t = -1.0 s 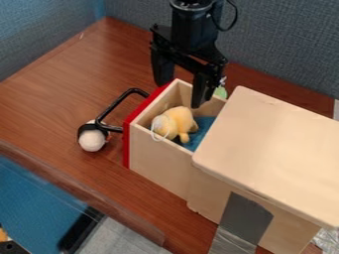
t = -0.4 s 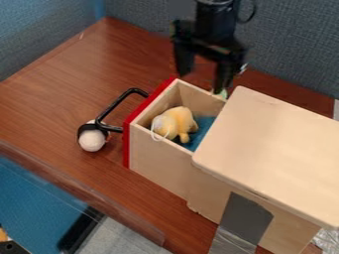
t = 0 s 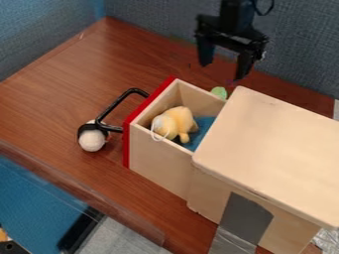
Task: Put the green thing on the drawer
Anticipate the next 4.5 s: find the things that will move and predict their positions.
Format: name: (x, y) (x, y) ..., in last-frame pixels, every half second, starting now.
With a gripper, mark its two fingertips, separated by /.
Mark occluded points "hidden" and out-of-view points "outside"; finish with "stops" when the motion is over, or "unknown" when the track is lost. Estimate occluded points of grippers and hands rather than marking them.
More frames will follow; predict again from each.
light green toy: (219, 95) (219, 95) (222, 97) (225, 99) (230, 85) (238, 70) (263, 62) (278, 101) (271, 127) (271, 127)
black robot gripper: (205, 65)/(238, 80) (210, 75)/(243, 87) (212, 90)/(243, 101) (215, 98)/(240, 107) (221, 86)/(242, 94) (230, 72)/(251, 80) (254, 64)/(278, 74) (268, 101)/(294, 116) (256, 119)/(287, 143) (253, 109)/(295, 138)

